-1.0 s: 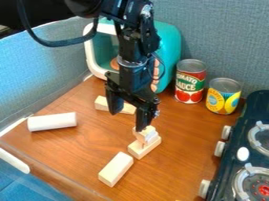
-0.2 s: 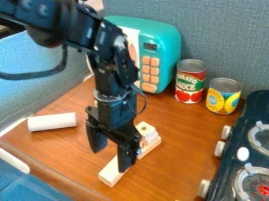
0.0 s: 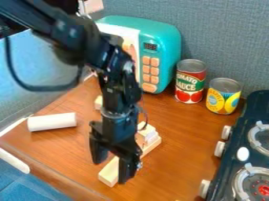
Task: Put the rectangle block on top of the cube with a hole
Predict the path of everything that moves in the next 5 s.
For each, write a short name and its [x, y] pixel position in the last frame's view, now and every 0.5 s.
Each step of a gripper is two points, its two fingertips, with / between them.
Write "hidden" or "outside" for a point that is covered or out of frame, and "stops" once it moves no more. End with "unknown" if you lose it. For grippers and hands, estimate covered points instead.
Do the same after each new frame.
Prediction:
rectangular wooden block: [116, 169] [117, 169] [120, 170] [123, 151] [129, 138] [135, 128] [144, 116] [146, 120] [145, 123] [142, 121] [139, 120]
black robot gripper: [99, 162]/[124, 182] [107, 160]/[129, 175] [117, 160]/[132, 170] [121, 139]/[136, 151] [127, 127]/[141, 138] [131, 119]/[146, 128] [139, 107]/[154, 116] [141, 112]/[155, 120] [141, 116]/[155, 124] [137, 114]/[151, 122] [134, 115]/[148, 122]

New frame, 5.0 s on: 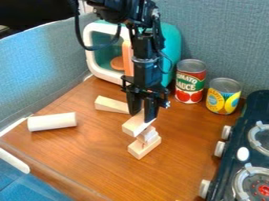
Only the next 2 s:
rectangular wooden block: [139, 120] [141, 123] [143, 125] [144, 127] [144, 127]
black robot gripper: [134, 115]/[148, 122] [136, 116]/[150, 124] [137, 117]/[153, 125] [137, 116]/[159, 126] [134, 115]/[159, 125]

